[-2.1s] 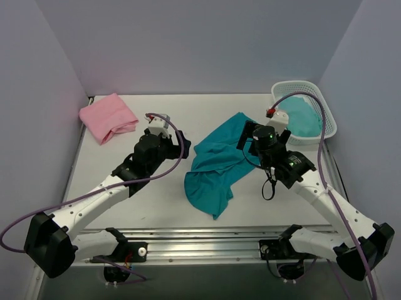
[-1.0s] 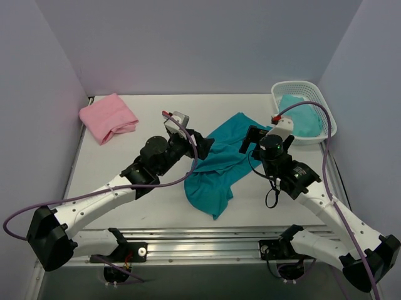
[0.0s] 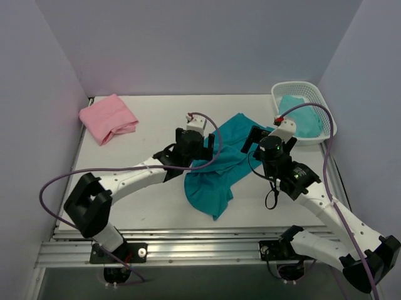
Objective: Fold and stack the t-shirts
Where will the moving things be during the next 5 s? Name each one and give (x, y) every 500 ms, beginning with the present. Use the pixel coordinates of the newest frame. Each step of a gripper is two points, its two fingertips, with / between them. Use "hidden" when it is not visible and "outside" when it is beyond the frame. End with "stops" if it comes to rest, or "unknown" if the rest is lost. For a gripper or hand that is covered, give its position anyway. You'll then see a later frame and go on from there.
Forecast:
dark teal t-shirt: (223, 164) (227, 163) (231, 163) (232, 161) (227, 163) (226, 167) (227, 165) (227, 165) (227, 165) (226, 165) (222, 163)
robot's left gripper: (190, 143)/(211, 148) (215, 164)/(233, 171) (224, 169)/(241, 178) (225, 167)/(232, 170) (221, 160)/(226, 162) (223, 151)/(229, 153) (235, 157)/(248, 164) (240, 157)/(252, 164) (240, 162)/(249, 167) (242, 163)/(246, 165) (235, 160)/(236, 160)
robot's right gripper: (247, 138)/(272, 146) (248, 139)/(273, 147) (250, 139)/(275, 147) (250, 138)/(275, 146) (250, 139)/(274, 147) (249, 140)/(274, 147) (251, 141)/(276, 149) stops

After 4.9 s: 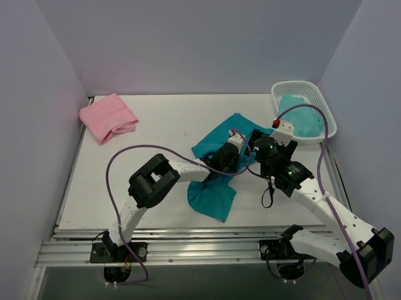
dark teal t-shirt: (224, 163) (211, 163) (201, 166) (199, 166) (199, 166) (199, 166) (199, 166) (191, 161) (160, 143) (167, 160) (206, 124)
robot's left gripper: (236, 161)/(238, 161) (228, 147)/(228, 147) (152, 118)/(170, 113) (182, 128)/(200, 127) (194, 134)/(210, 135) (173, 135)/(190, 134) (179, 143)/(187, 142) (182, 130)/(182, 130) (144, 123)/(144, 123) (175, 122)/(175, 122) (160, 34)/(160, 34)
robot's right gripper: (252, 144)/(277, 151) (250, 143)/(274, 150) (249, 143)/(274, 150) (248, 144)/(273, 151) (249, 145)/(274, 152) (250, 145)/(275, 153) (250, 146)/(275, 153) (250, 146)/(275, 153) (243, 147)/(267, 153) (232, 151)/(256, 155) (237, 150)/(262, 155)

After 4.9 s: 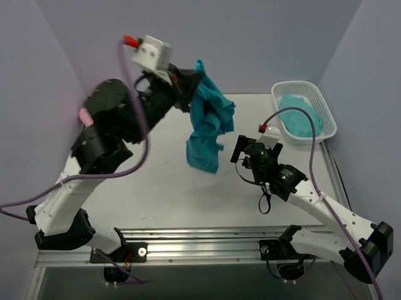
dark teal t-shirt: (208, 119) (195, 151) (183, 139) (181, 145) (184, 163) (184, 163) (184, 163) (185, 161) (184, 158) (190, 155) (204, 155)
robot's left gripper: (198, 69)/(198, 69) (164, 55)/(164, 55) (176, 91)/(176, 91) (168, 98)/(191, 103) (161, 116)/(183, 118) (141, 158)/(159, 150) (145, 164)/(160, 154) (160, 154)/(160, 154) (160, 155)/(160, 155) (158, 159)/(158, 159) (145, 133)/(159, 128)
robot's right gripper: (236, 150)/(261, 155) (238, 149)/(263, 155) (241, 148)/(266, 154) (241, 148)/(266, 154) (240, 150)/(265, 155) (239, 151)/(264, 156) (223, 165)/(246, 167) (199, 182)/(221, 182) (194, 183)/(215, 184) (204, 173)/(206, 173) (234, 129)/(239, 131)

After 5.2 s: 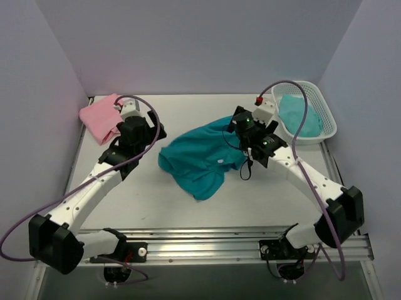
dark teal t-shirt: (209, 156) (214, 159) (217, 159) (217, 159) (216, 159) (216, 159) (216, 159) (216, 159) (216, 159) (208, 165) (187, 175)
robot's left gripper: (142, 133)/(162, 126) (153, 148)/(172, 143) (167, 153)/(181, 150) (177, 163)/(188, 161) (215, 156)/(228, 156) (251, 161)/(264, 167) (238, 158)/(253, 165) (230, 152)/(245, 160) (232, 154)/(232, 154) (214, 127)/(214, 127) (154, 118)/(154, 118)
robot's right gripper: (236, 124)/(259, 133) (221, 142)/(245, 147) (186, 162)/(208, 163) (204, 144)/(227, 148) (244, 145)/(265, 156) (265, 133)/(285, 149) (266, 134)/(286, 150) (265, 134)/(285, 150) (264, 135)/(284, 151) (259, 135)/(279, 149) (244, 138)/(264, 150)

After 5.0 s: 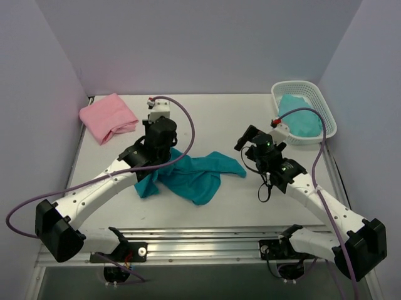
dark teal t-shirt: (185, 176) (185, 176) (185, 176) (185, 176) (186, 176) (187, 177) (211, 167) (202, 160) (195, 165) (196, 158) (196, 158)
robot's left gripper: (155, 125)/(155, 125) (154, 131)/(154, 131) (155, 133)/(155, 133) (156, 133)/(156, 133) (155, 133)/(155, 133) (154, 134)/(154, 134) (135, 127)/(135, 127) (112, 107)/(112, 107) (135, 121)/(151, 115) (125, 93)/(143, 85) (134, 162)/(154, 154)
robot's right gripper: (239, 140)/(260, 151) (236, 160)/(258, 170) (238, 171)/(256, 184) (236, 168)/(252, 180) (238, 170)/(243, 173) (242, 163)/(243, 164) (313, 129)/(314, 130) (293, 102)/(295, 103) (257, 121)/(263, 124) (250, 86)/(269, 98) (250, 144)/(272, 155)

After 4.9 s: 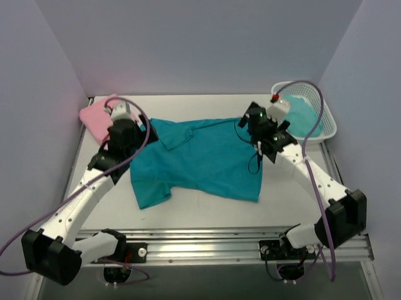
robot's left gripper: (134, 136)/(154, 129) (127, 192)/(145, 181) (137, 208)/(156, 197) (138, 211)/(154, 200) (138, 210)/(154, 197) (141, 204)/(148, 198) (145, 196)/(145, 196) (154, 183)/(154, 183) (151, 185)/(151, 185) stops
robot's right gripper: (247, 119)/(269, 131) (250, 162)/(272, 173) (236, 175)/(257, 183) (237, 170)/(257, 178) (234, 171)/(253, 178) (233, 170)/(253, 178) (236, 169)/(255, 177) (227, 187)/(247, 195) (237, 196)/(259, 204) (242, 190)/(261, 199) (245, 190)/(246, 191)

